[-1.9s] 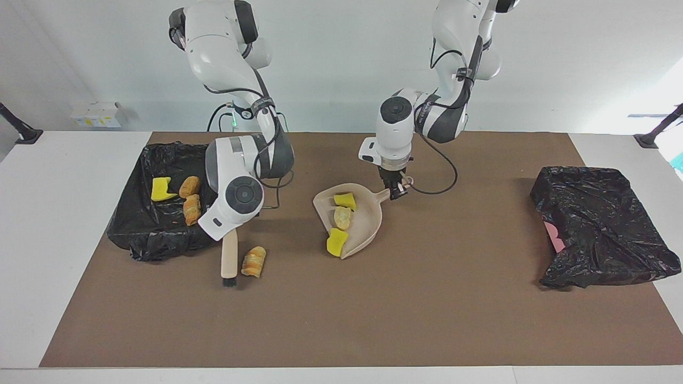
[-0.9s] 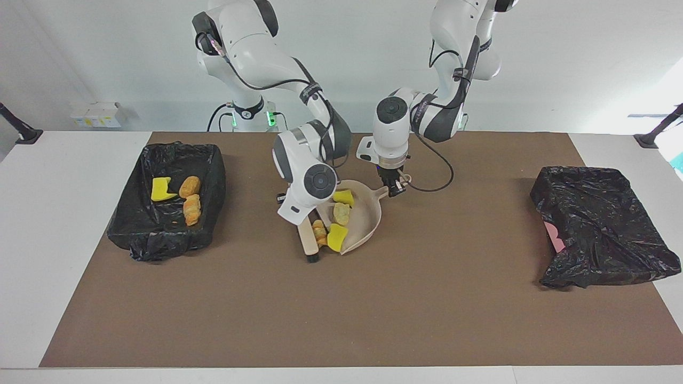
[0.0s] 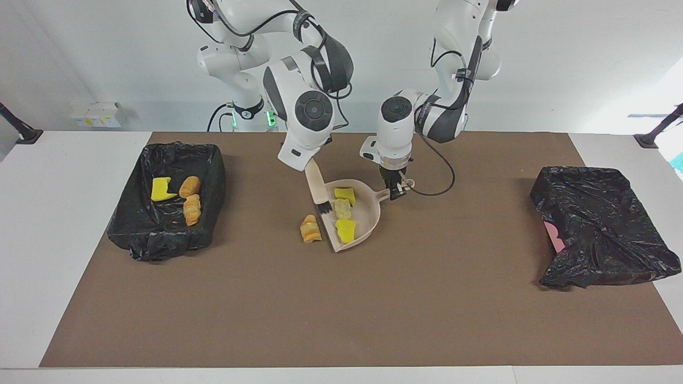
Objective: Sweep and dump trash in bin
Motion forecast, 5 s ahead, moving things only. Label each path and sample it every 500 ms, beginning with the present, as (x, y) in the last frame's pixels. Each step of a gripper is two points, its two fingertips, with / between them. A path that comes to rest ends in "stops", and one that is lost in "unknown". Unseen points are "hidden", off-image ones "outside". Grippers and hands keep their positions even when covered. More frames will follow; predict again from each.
beige hand brush: (315, 181) (268, 222) (290, 222) (314, 209) (338, 191) (338, 187) (333, 172) (349, 151) (359, 144) (363, 148) (360, 152)
beige dustpan: (353, 212) (361, 210) (363, 205) (360, 207) (355, 210) (355, 211) (394, 224) (442, 227) (510, 217) (573, 205) (607, 206)
golden croissant piece: (311, 228) (311, 228) (313, 228) (326, 222) (346, 214) (347, 215) (383, 224) (431, 227) (497, 216) (560, 206) (593, 209)
small yellow sponge piece: (345, 194) (354, 191) (358, 187) (357, 189) (359, 193) (360, 194) (395, 206) (442, 208) (507, 199) (567, 188) (602, 187)
pale bread piece: (343, 209) (353, 207) (356, 202) (359, 204) (366, 209) (367, 210) (405, 224) (455, 228) (521, 219) (584, 208) (622, 207)
large yellow sponge piece: (346, 230) (357, 229) (361, 225) (358, 226) (354, 230) (354, 230) (393, 245) (444, 251) (514, 240) (580, 228) (614, 228)
robot's left gripper: (387, 192)/(391, 199) (397, 187)/(402, 194) (401, 180)/(405, 187) (397, 183)/(402, 190) (393, 191)/(396, 198) (407, 199)/(411, 206) (440, 206)/(444, 215) (491, 210)/(496, 219) (555, 204)/(561, 213) (621, 191)/(628, 200) (666, 184)/(675, 192)
robot's right gripper: (302, 151)/(310, 148) (259, 187)/(268, 186) (279, 192)/(287, 190) (303, 182)/(310, 180) (325, 165)/(332, 163) (318, 154)/(325, 152) (332, 144)/(340, 144) (346, 126)/(353, 127) (353, 121)/(360, 120) (357, 128)/(363, 129) (357, 131)/(364, 131)

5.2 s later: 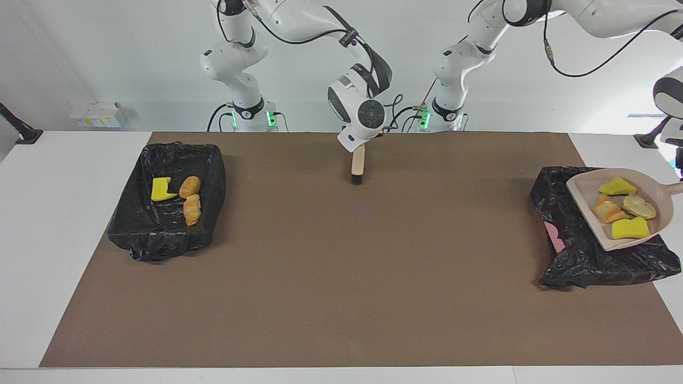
beige dustpan: (623, 207) (643, 207) (655, 188) (649, 174) (604, 182) (539, 196) (497, 202) (445, 207) (393, 223) (369, 237) (369, 240)
golden croissant piece: (608, 210) (597, 221) (585, 226) stops
small yellow sponge piece: (618, 187) (623, 192) (610, 191) (596, 187) stops
pale bread piece: (639, 207) (625, 217) (607, 219) stops
robot's left gripper: (682, 182)/outside outside outside outside (645, 132)/(657, 138) (558, 147)/(570, 151) (484, 156)/(495, 159) (409, 168)/(419, 170) (371, 189)/(380, 191) (366, 200)/(381, 201) (393, 208)/(423, 206)
robot's right gripper: (356, 135)/(365, 136) (349, 144)/(369, 145) (297, 146)/(329, 149) (230, 135)/(264, 140) (179, 126)/(215, 132) (163, 123)/(202, 128) stops

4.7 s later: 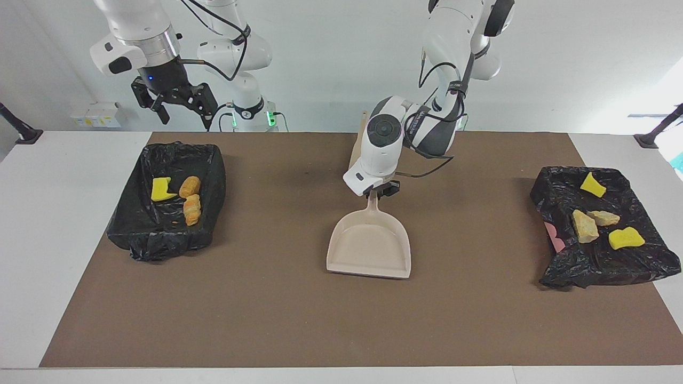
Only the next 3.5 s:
robot's left gripper: (371, 200)/(398, 200) (416, 217)/(447, 214) (475, 224)/(507, 222) (502, 202)/(536, 201) (506, 169)/(542, 171) (511, 151)/(547, 153) (517, 139)/(555, 141) (518, 138)/(555, 140)

